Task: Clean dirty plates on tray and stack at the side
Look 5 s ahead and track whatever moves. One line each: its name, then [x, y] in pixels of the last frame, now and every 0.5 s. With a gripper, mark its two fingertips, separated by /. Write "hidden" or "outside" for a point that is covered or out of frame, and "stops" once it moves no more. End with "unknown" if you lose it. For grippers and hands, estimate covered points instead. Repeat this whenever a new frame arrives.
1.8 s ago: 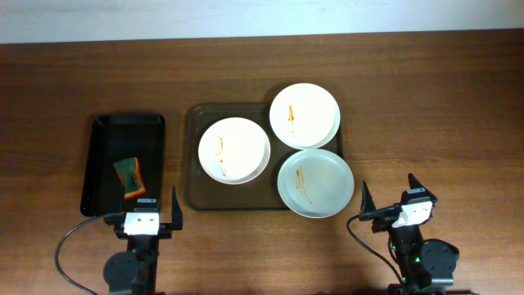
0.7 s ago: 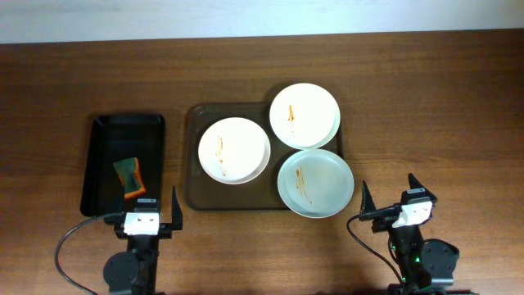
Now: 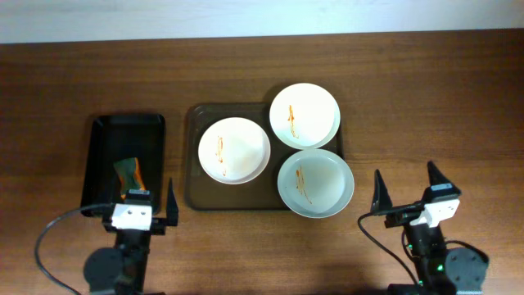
green and orange sponge: [129, 178] [129, 178] [129, 178] [129, 178] [129, 178] [129, 178] [132, 173] [138, 162] [144, 151] [196, 146] [209, 147]
robot's left gripper: [117, 176]/[168, 180] [125, 130]/[172, 142] [151, 116]/[188, 124] [120, 129]/[162, 123] [113, 132]/[156, 125] [116, 146]/[146, 139] [117, 184]/[141, 175] [122, 182]/[135, 177] [142, 172]/[142, 172] [207, 137]/[207, 137] [221, 165]/[221, 165]
robot's right gripper: [379, 170]/[428, 162] [375, 131]/[422, 122] [332, 110]/[363, 106] [252, 117]/[272, 116] [261, 151]/[269, 151] [263, 153]/[263, 153] stops

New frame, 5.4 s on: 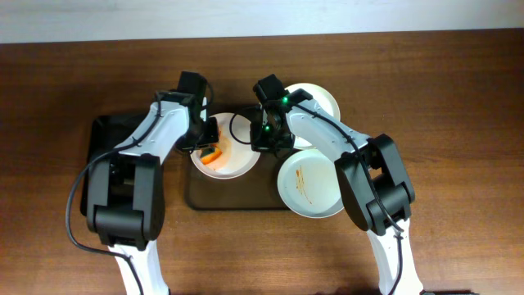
green and orange sponge: [210, 149] [214, 153] [218, 157] [204, 146] [178, 126] [163, 112] [164, 111] [164, 111] [164, 111] [169, 112] [194, 136]
pale pink plate: [226, 146] [226, 151] [225, 156] [228, 156] [232, 152] [239, 138] [243, 125] [235, 143] [221, 168] [221, 158] [225, 145]
robot's left gripper: [206, 146]/[206, 146] [227, 153]/[227, 153] [200, 155]/[200, 155] [212, 146]/[212, 146] [170, 104]/[170, 104] [162, 103]/[162, 103] [162, 107]/[162, 107] [162, 107]/[162, 107] [162, 106]/[162, 106] [162, 106]/[162, 106] [199, 134]/[199, 134]
robot's right gripper: [258, 150]/[259, 150] [259, 151]/[259, 151] [257, 152]/[258, 152] [258, 151]/[258, 151] [257, 147]/[257, 147] [281, 116]/[281, 116] [272, 105]/[272, 105] [269, 135]/[269, 135] [245, 141]/[263, 137] [250, 149]/[250, 149] [259, 146]/[259, 146]

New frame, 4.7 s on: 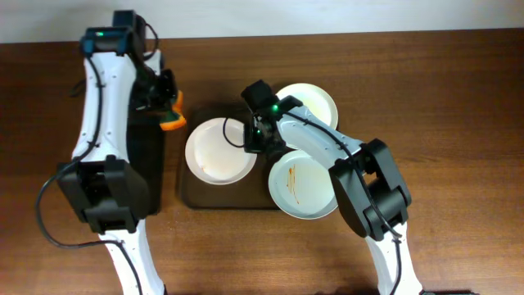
green and orange sponge: [172, 112] [208, 152] [213, 134] [219, 134] [216, 144] [206, 146] [174, 116] [142, 86] stops
pale pink plate: [221, 151] [227, 142] [232, 132] [230, 135] [232, 138] [234, 138] [239, 126] [244, 114] [245, 134] [390, 138] [385, 147]
robot's left gripper: [170, 108]/[170, 108] [208, 149]/[208, 149] [212, 133]/[212, 133] [221, 132]/[221, 132] [207, 135]/[207, 135] [216, 157]/[216, 157] [142, 81]/[142, 81] [140, 82]/[140, 82] stops
robot's right gripper: [255, 149]/[256, 149] [261, 144]/[261, 144] [263, 141]/[264, 141] [264, 142]/[264, 142] [264, 142]/[264, 142] [265, 142]/[265, 142] [278, 128]/[278, 128] [261, 112]/[262, 111] [286, 118]/[286, 118] [427, 148]/[427, 148] [391, 143]/[405, 152]

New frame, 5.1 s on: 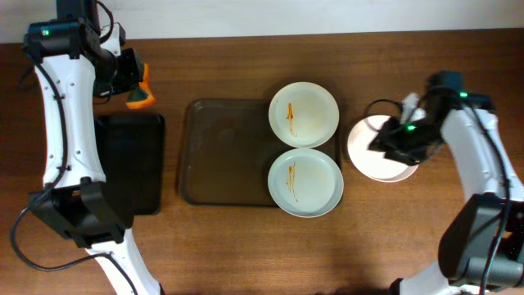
green and orange sponge: [140, 88] [140, 90] [140, 90] [171, 109] [200, 131] [217, 166] [227, 144] [200, 162] [230, 155] [210, 113] [188, 106]
pale blue plate: [305, 183] [299, 182] [253, 176] [238, 170] [226, 165] [228, 164] [232, 151] [219, 165] [224, 162] [223, 155] [246, 147]
robot's left gripper: [137, 85]/[137, 85] [138, 86]/[138, 86] [138, 86]/[138, 86] [144, 88]/[144, 88] [206, 130]/[206, 130] [218, 166]/[218, 166] [224, 143]/[224, 143] [198, 161]/[198, 161] [229, 154]/[229, 154] [210, 101]/[210, 101] [187, 102]/[187, 102]
robot's right gripper: [368, 149]/[382, 156] [334, 188]/[338, 189] [289, 173]/[289, 173] [258, 163]/[272, 165] [262, 168]/[262, 168] [262, 166]/[262, 166] [263, 163]/[264, 163] [257, 164]/[257, 164] [260, 164]/[260, 164] [257, 155]/[260, 155] [283, 144]/[283, 144]

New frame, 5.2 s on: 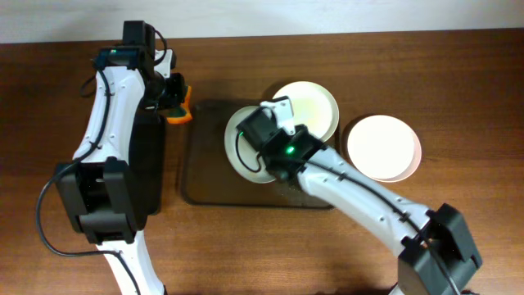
green and orange sponge: [179, 107] [175, 108] [175, 108] [175, 108] [175, 108] [175, 109] [175, 109] [175, 110] [178, 112] [183, 113] [196, 122]
pale blue plate: [258, 144] [298, 123] [357, 110] [384, 147] stops
cream plate: [304, 114] [304, 114] [304, 114] [304, 114] [303, 118] [303, 123] [300, 131] [295, 146] [276, 150] [249, 146] [237, 145]
robot's left gripper: [178, 103]/[178, 103] [174, 104]/[174, 104] [174, 104]/[174, 104] [174, 104]/[174, 104] [174, 104]/[174, 104] [174, 105]/[174, 105] [174, 106]/[174, 106] [174, 106]/[174, 106] [174, 106]/[174, 106] [180, 108]/[180, 108] [200, 113]/[200, 113]
robot's right gripper: [290, 135]/[290, 135] [287, 130]/[287, 130] [399, 124]/[399, 124] [415, 161]/[423, 166] [329, 117]/[342, 120] [319, 130]/[326, 134] [278, 173]/[281, 174] [314, 143]/[330, 147] [322, 157]/[327, 158] [283, 146]/[283, 147] [269, 148]/[270, 148]

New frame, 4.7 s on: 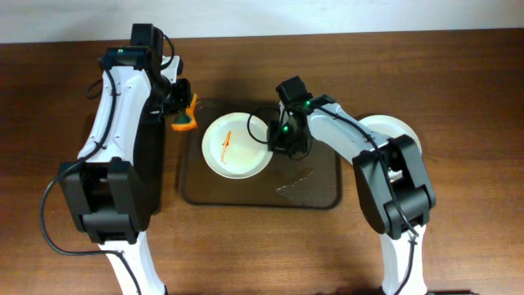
green and orange sponge: [185, 114] [204, 128] [219, 156] [229, 127] [237, 161] [228, 139] [219, 116] [207, 100] [183, 111] [178, 113] [178, 113]
cream plate: [237, 145] [237, 146] [237, 151] [239, 136] [238, 147] [236, 147] [234, 147] [236, 147] [253, 147] [261, 129] [274, 123]
robot's left gripper: [184, 110]/[184, 110] [217, 123]/[217, 123] [223, 157]/[223, 157] [230, 124]/[230, 124] [239, 160]/[239, 160] [227, 121]/[227, 121] [228, 164]/[228, 164] [198, 96]/[198, 96] [178, 109]/[178, 109] stops
robot's right gripper: [270, 148]/[273, 149] [269, 148]/[270, 148] [270, 149]/[270, 149] [270, 147]/[270, 147] [270, 149]/[270, 149] [270, 146]/[270, 146] [266, 151]/[266, 151] [265, 153]/[265, 154] [288, 131]/[289, 131] [284, 118]/[284, 118] [287, 129]/[287, 129]

